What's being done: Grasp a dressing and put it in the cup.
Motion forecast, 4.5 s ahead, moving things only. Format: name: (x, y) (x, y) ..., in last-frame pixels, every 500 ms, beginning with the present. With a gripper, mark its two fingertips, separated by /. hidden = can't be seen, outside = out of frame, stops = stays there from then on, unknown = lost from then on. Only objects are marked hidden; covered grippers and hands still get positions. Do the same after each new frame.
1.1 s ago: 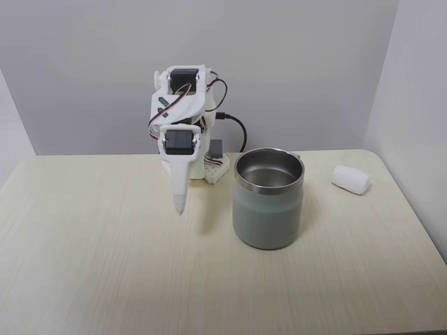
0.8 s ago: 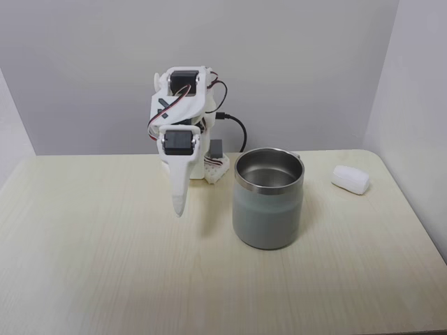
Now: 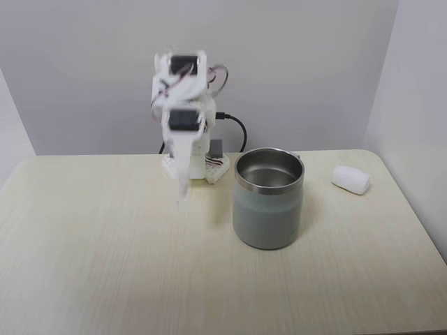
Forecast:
white dressing roll: (351, 180) (351, 180) (351, 180) (351, 180) (354, 149) (358, 119) (345, 99) (262, 126) (264, 162) hidden
white robot gripper: (182, 200)/(182, 200) (256, 105)/(272, 96) (338, 119)/(373, 94) (340, 184)/(367, 171) (344, 155)/(367, 144) (349, 127)/(367, 117) (336, 109)/(352, 102) (254, 136)/(273, 133) (249, 161)/(280, 155) (249, 160)/(287, 152)

